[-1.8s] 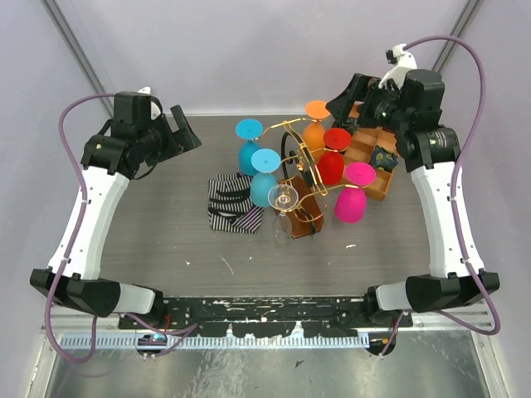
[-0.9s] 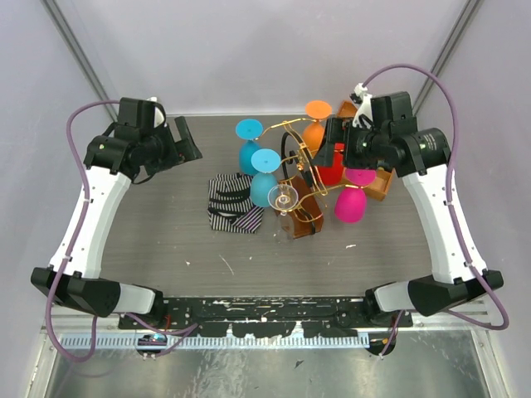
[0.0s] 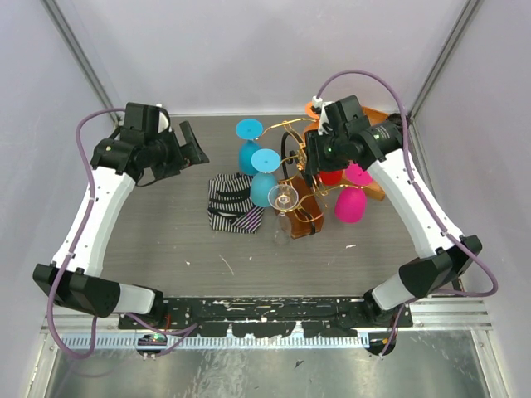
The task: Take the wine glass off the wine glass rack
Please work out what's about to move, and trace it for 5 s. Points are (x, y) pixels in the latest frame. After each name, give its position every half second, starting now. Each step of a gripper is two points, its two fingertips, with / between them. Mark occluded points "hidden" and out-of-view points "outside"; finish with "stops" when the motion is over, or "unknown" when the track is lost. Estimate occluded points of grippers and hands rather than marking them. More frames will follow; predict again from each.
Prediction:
pink wine glass: (353, 194) (348, 185) (336, 161) (330, 146) stops
red wine glass: (333, 158) (327, 149) (316, 129) (310, 116) stops
orange wine glass: (315, 129) hidden hidden (294, 94) stops
blue wine glass: (250, 148) (246, 139) (238, 122) (234, 112) stops
light blue wine glass: (265, 178) (261, 169) (253, 148) (249, 136) stops
clear wine glass: (282, 213) (277, 203) (269, 178) (266, 163) stops
gold wire rack with wooden base: (301, 186) (296, 176) (288, 156) (284, 143) stops
wooden compartment tray: (361, 150) (361, 150) (361, 150) (361, 150) (361, 150) (361, 150) (361, 150) (370, 152) (373, 152) (378, 153) (383, 154)
robot's left gripper: (180, 171)/(207, 159) (182, 173)/(208, 161) (182, 176)/(208, 164) (181, 181)/(207, 170) (184, 194)/(210, 182) (188, 195)/(213, 183) (188, 199)/(213, 186) (188, 199)/(213, 187) (189, 203)/(213, 191) stops
robot's right gripper: (307, 171)/(321, 168) (306, 165)/(312, 164) (292, 134)/(298, 133) (285, 116)/(313, 108) (333, 71)/(366, 76) (347, 132)/(366, 147) (335, 148)/(352, 163) (356, 156)/(379, 168) (383, 158)/(409, 168) (355, 142)/(378, 155) (365, 174)/(388, 187)

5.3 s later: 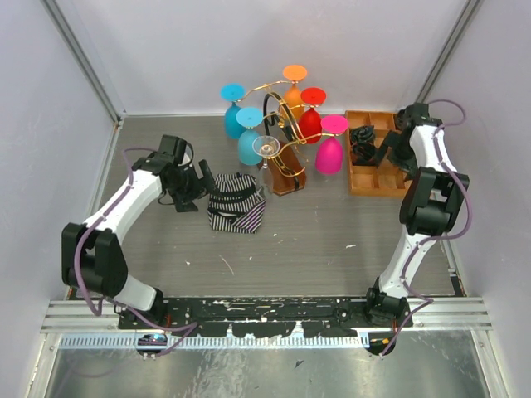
black and white striped cloth: (236, 203) (236, 203) (236, 203) (220, 206) (159, 217) (153, 218) (142, 218) (135, 216) stops
robot's left gripper: (199, 209)/(221, 196) (224, 205)/(244, 192) (228, 204)/(246, 192) (216, 211)/(236, 198) (150, 217)/(167, 196) (188, 218)/(208, 201) (156, 224)/(172, 203) (154, 201)/(171, 180) (157, 195)/(173, 173) stops
robot's right gripper: (378, 168)/(403, 180) (374, 149)/(400, 162) (371, 151)/(397, 164) (368, 151)/(393, 164) (366, 150)/(390, 163) (365, 142)/(390, 155) (354, 113)/(377, 125) (349, 117)/(356, 123) (341, 121)/(344, 123) (339, 118)/(339, 118) (334, 117)/(334, 117)

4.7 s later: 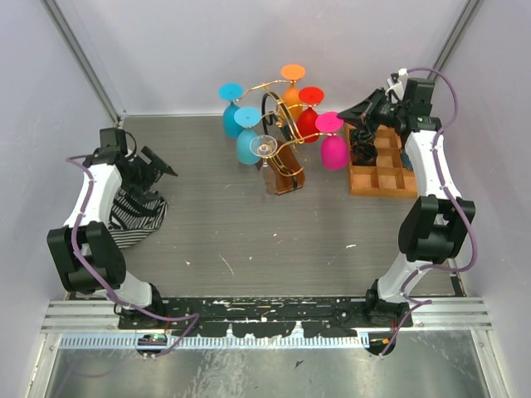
pink wine glass: (333, 142) (333, 141) (335, 144) (327, 132) (354, 124) (369, 116) (384, 114) (382, 118) (405, 101) (408, 92) (396, 94)
robot's right gripper: (337, 117)/(337, 117) (338, 116)/(338, 116) (346, 118)/(346, 118) (331, 107)/(331, 107) (364, 100)/(364, 100) (377, 88)/(377, 88) (382, 97)/(382, 97) (371, 110)/(371, 110) (380, 109)/(380, 109) (374, 104)/(374, 104) (369, 115)/(369, 115)

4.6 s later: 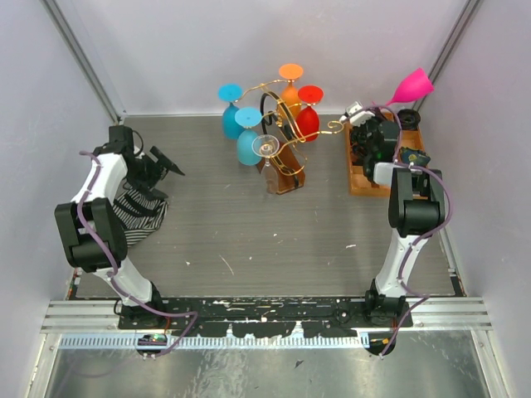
pink wine glass: (406, 91) (392, 95) (378, 98) (366, 101) (355, 103) (345, 105) (334, 107) (326, 108) (338, 110) (350, 116) (349, 119)
clear wine glass: (266, 163) (266, 163) (266, 163) (266, 163) (266, 163) (266, 163) (258, 166) (249, 168) (259, 166) (270, 165) (268, 165)
robot's left gripper: (168, 195)/(182, 174) (169, 196)/(184, 175) (170, 196)/(184, 175) (171, 196)/(185, 175) (172, 195)/(186, 174) (173, 196)/(187, 175) (174, 197)/(188, 176) (174, 197)/(188, 177) (176, 199)/(191, 178) stops
robot's right gripper: (375, 107)/(375, 107) (364, 116)/(364, 116) (353, 116)/(353, 116) (339, 126)/(339, 126) (325, 129)/(325, 129) (322, 129)/(322, 129) (318, 130)/(318, 130) (305, 131)/(305, 131) (320, 132)/(320, 132) (329, 137)/(329, 137) (324, 138)/(324, 138)

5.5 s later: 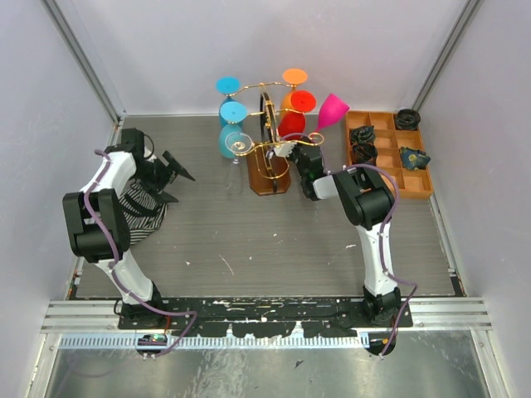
pink wine glass: (328, 119) (329, 121) (346, 123) (354, 126) (352, 123) (344, 125) (336, 128) (338, 133) stops
robot's right gripper: (303, 137)/(303, 137) (306, 137)/(306, 137) (321, 139)/(321, 139) (334, 142)/(334, 142) (331, 144)/(331, 144) (327, 146)/(327, 146) (324, 154)/(324, 152) (322, 161)/(328, 145) (318, 177)/(325, 159) (330, 189)/(342, 173) (347, 183)/(365, 173)

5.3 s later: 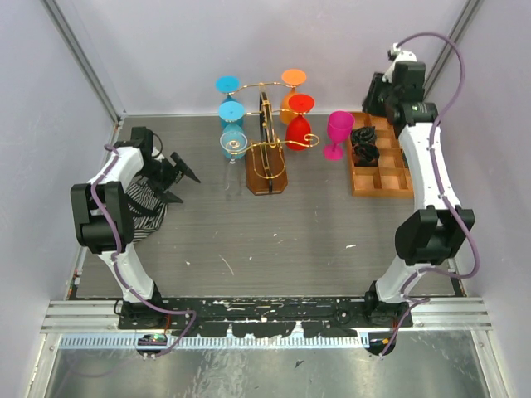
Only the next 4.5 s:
pink wine glass: (339, 133) (339, 133) (339, 133) (339, 133) (339, 133) (339, 133) (339, 133) (343, 134) (349, 135) (354, 135)
red wine glass: (300, 123) (300, 123) (300, 123) (299, 123) (296, 124) (301, 122) (301, 121) (310, 117) (320, 113) (330, 109)
robot's right gripper: (361, 104)/(370, 106) (309, 110)/(315, 115) (316, 106)/(321, 111) (315, 96)/(320, 101) (309, 98)/(312, 102) (309, 101)/(310, 102) (311, 99)/(311, 99) (316, 104)/(316, 104) (299, 95)/(299, 95) (342, 92)/(342, 92)

